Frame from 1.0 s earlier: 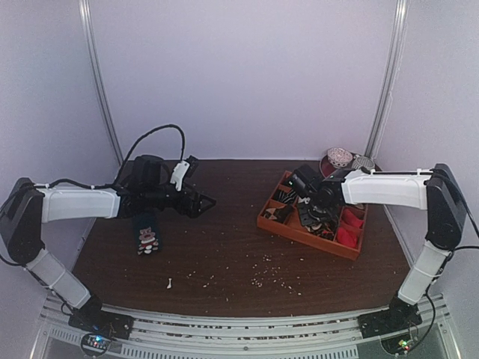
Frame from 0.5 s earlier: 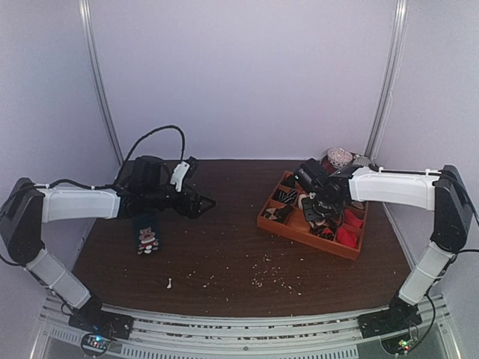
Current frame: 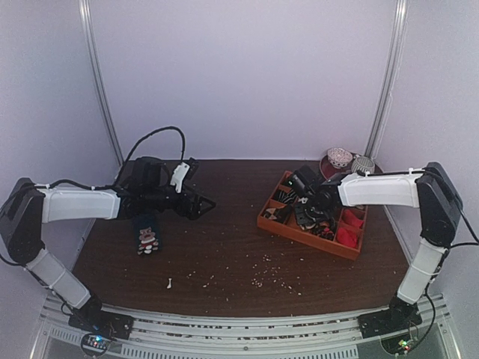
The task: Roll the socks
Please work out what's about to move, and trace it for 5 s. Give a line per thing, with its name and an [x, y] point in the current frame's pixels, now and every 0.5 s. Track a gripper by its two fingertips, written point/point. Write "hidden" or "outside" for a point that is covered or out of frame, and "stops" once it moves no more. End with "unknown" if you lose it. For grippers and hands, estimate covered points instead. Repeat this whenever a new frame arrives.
left gripper: [216, 205]/[214, 203] [216, 206]/[214, 203] [215, 206]/[213, 204] [213, 207]/[212, 205] [212, 208]/[211, 206] [212, 208]/[210, 206] [212, 208]/[210, 206] [212, 209]/[210, 207] [211, 210]/[210, 208] [209, 206]/[208, 204] [201, 191]/[200, 188]
right gripper: [302, 227]/[314, 226] [296, 229]/[308, 228] [295, 227]/[306, 228] [293, 226]/[304, 227] [294, 221]/[305, 223] [297, 213]/[307, 214] [296, 213]/[306, 215] [291, 215]/[302, 218] [279, 215]/[297, 219] [283, 212]/[299, 217] [296, 195]/[307, 201]

